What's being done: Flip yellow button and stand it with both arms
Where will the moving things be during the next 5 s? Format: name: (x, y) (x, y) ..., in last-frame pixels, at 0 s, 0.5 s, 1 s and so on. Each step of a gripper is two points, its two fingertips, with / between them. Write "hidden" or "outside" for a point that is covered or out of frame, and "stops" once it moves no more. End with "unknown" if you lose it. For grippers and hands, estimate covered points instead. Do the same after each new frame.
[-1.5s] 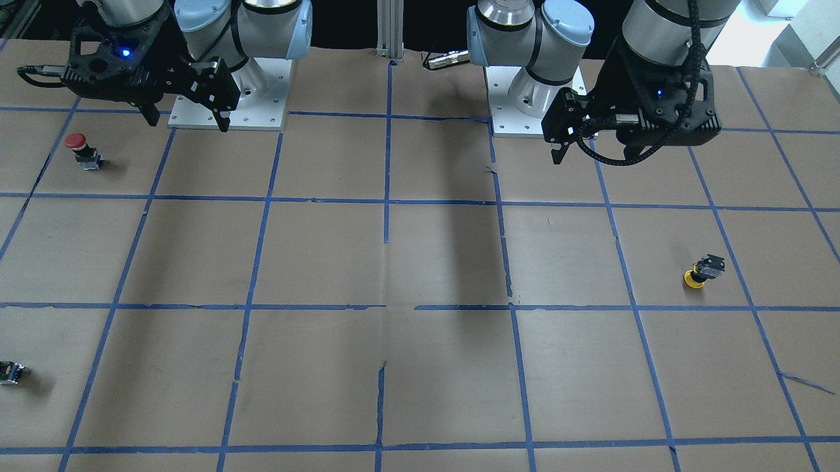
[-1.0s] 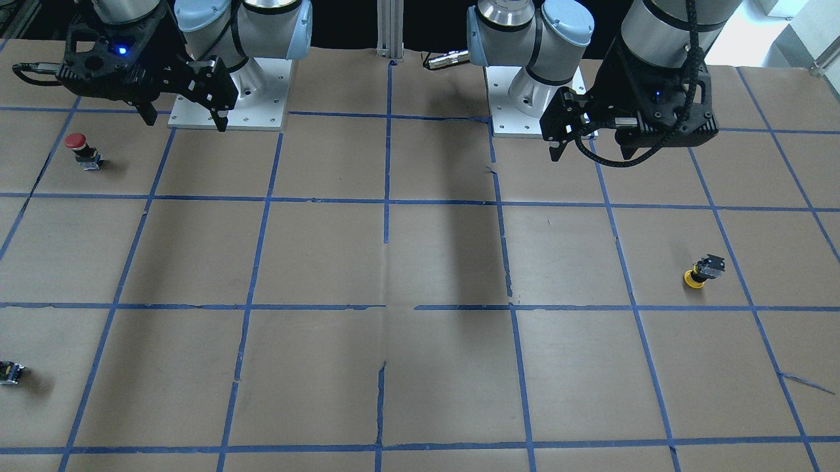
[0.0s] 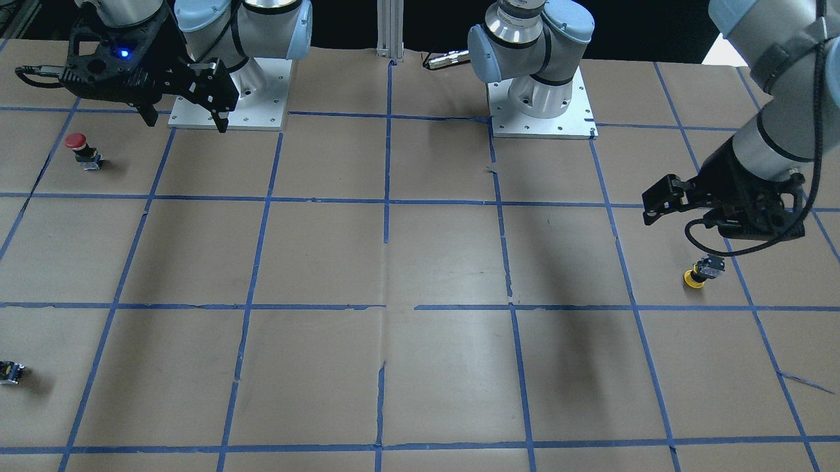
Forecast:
yellow push button: (703, 271) (703, 271) (703, 271) (703, 271) (703, 271) (703, 270) (703, 266) (665, 250) (563, 217) (460, 184) (385, 144)
robot's left gripper: (702, 223)/(647, 220) (747, 255)/(696, 244) (750, 276)/(702, 261) (732, 277)/(688, 262) (729, 274)/(687, 260) (721, 272)/(693, 262) (719, 268)/(700, 261) (703, 251)/(684, 244) (612, 219)/(597, 209) (484, 192)/(474, 178) (388, 138)/(382, 118)
robot's right gripper: (222, 129)/(157, 123) (222, 129)/(158, 123) (222, 129)/(158, 123) (222, 129)/(158, 123) (222, 129)/(157, 123) (221, 129)/(157, 123) (221, 129)/(157, 123) (218, 129)/(154, 122) (218, 132)/(155, 125) (214, 156)/(176, 139) (237, 165)/(229, 131)

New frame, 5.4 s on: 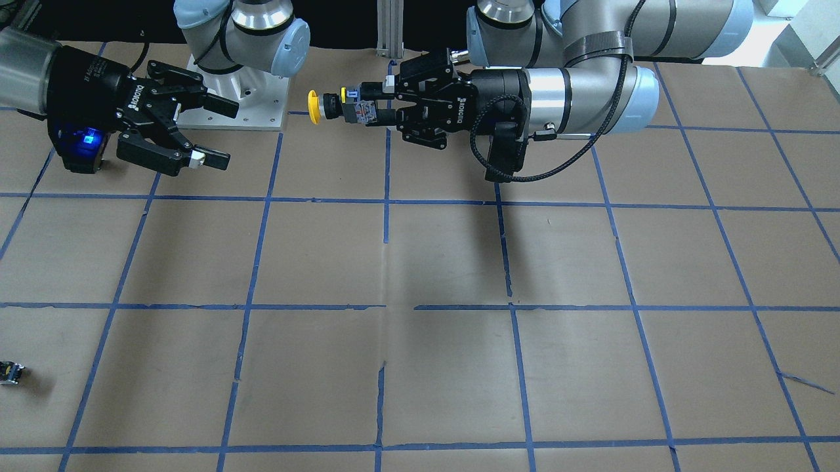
yellow push button: (341, 106) (337, 104) (335, 102) (334, 100) (333, 98) (333, 98) (332, 97) (331, 96) (331, 94) (328, 94) (274, 108)
robot's left gripper: (363, 115)/(359, 92) (357, 114)/(354, 92) (355, 110)/(351, 88) (354, 108)/(351, 86) (354, 108)/(351, 85) (354, 107)/(350, 85) (353, 106)/(350, 83) (353, 104)/(350, 82) (353, 105)/(350, 83) (364, 112)/(356, 69) (409, 155)/(393, 121)
robot's right gripper: (231, 160)/(239, 112) (243, 142)/(257, 89) (278, 127)/(287, 78) (285, 123)/(296, 74) (291, 127)/(302, 77) (306, 121)/(314, 71) (310, 119)/(316, 71) (318, 108)/(321, 85) (316, 107)/(320, 84) (314, 108)/(318, 84) (277, 124)/(278, 105)

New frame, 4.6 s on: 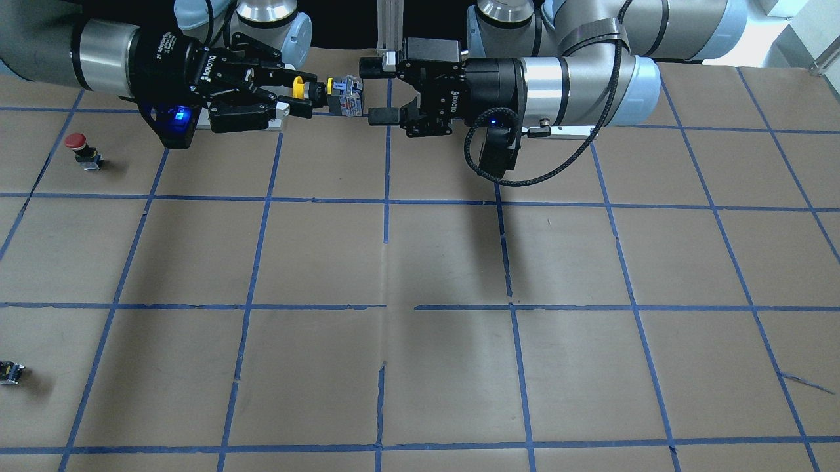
yellow push button: (328, 94) (263, 110) (198, 126) (134, 142) (82, 165) (49, 195) (20, 226) (22, 246) (27, 264) (33, 267) (39, 269)
robot's left gripper: (367, 114)/(358, 70) (423, 167)/(407, 136) (514, 219)/(477, 209) (585, 208)/(527, 209) (599, 174)/(534, 169) (618, 180)/(554, 176) (619, 184)/(556, 183) stops
robot's right gripper: (312, 108)/(316, 85) (267, 129)/(267, 111) (207, 143)/(196, 132) (137, 142)/(116, 140) (91, 157)/(65, 165) (52, 184)/(28, 199) (24, 216)/(3, 233) (21, 237)/(4, 256) (33, 251)/(18, 270) (35, 253)/(22, 273) (43, 253)/(30, 273)

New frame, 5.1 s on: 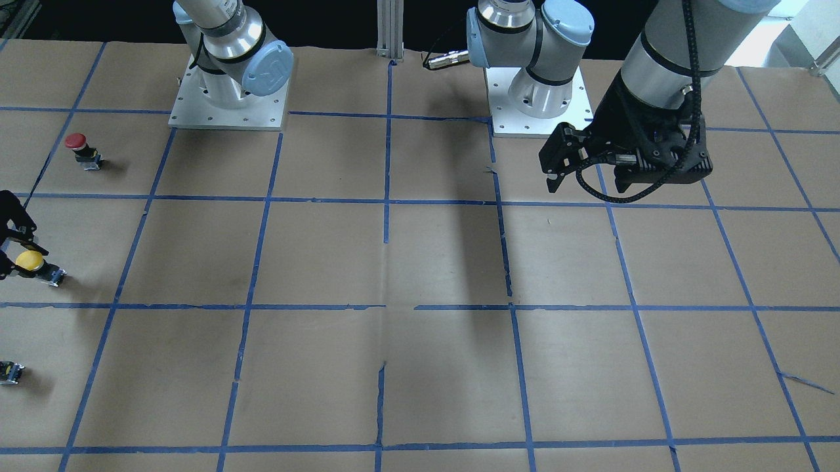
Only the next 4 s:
robot's right gripper: (44, 254)/(32, 273) (44, 255)/(31, 276) (43, 242)/(15, 283) (31, 220)/outside (53, 187)/outside (130, 179)/(68, 186) (198, 149)/(137, 146) (241, 121)/(182, 115) (238, 113)/(178, 107)

